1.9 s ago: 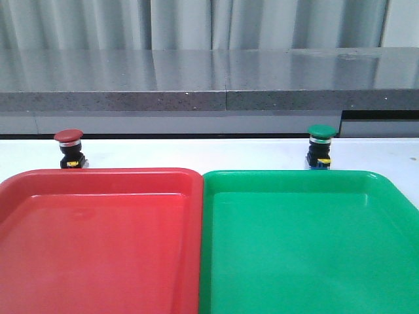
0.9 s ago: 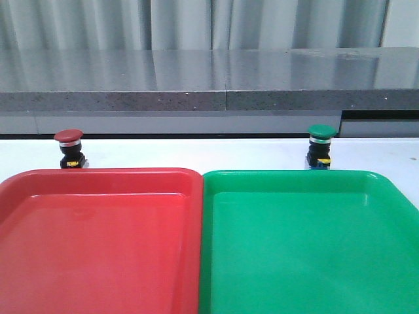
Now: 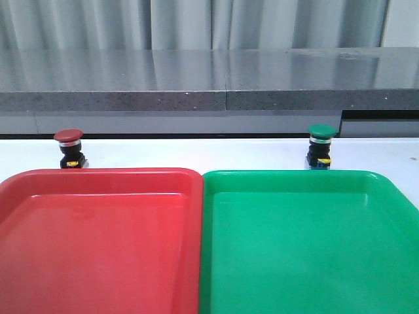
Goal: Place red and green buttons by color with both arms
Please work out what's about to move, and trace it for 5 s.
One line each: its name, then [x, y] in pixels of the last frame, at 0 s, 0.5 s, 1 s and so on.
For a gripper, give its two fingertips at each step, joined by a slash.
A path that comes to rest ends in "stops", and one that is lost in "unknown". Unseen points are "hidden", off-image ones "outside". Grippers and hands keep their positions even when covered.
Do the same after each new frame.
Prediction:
red push button: [71, 151] [71, 151] [71, 151] [71, 151] [69, 152] [64, 118] [51, 130] [65, 170] [75, 194] [79, 193] [81, 192]
robot's left gripper: outside outside [36, 84]/[83, 80] [55, 142]/[99, 139] [70, 150]/[92, 149] [64, 110]/[84, 109] [49, 121]/[72, 117] [59, 165]/[83, 162] [82, 188]/[109, 186] [70, 169]/[119, 164] outside/[12, 9]

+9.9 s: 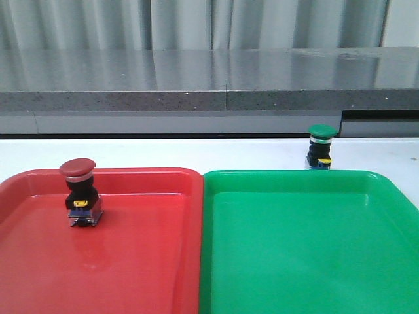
green push button: [320, 148] [320, 148] [320, 148] [320, 148] [320, 148] [320, 148] [319, 146] [318, 143] [316, 171] [315, 194] [315, 194]
robot's right gripper: outside outside outside [324, 59]/[367, 63] [297, 118]/[335, 119] [304, 147]/[330, 147] [314, 109]/[339, 110] [296, 137]/[323, 136] [297, 187]/[325, 186] [285, 187]/[333, 188] [300, 77]/[351, 77]

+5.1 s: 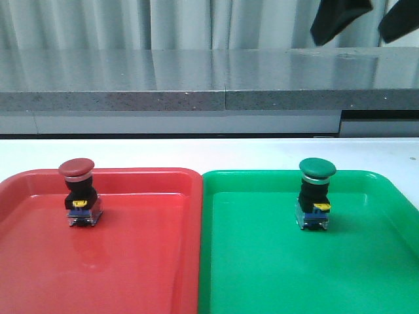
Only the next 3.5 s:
robot's right gripper: [315, 48]/[368, 48] outside outside stops

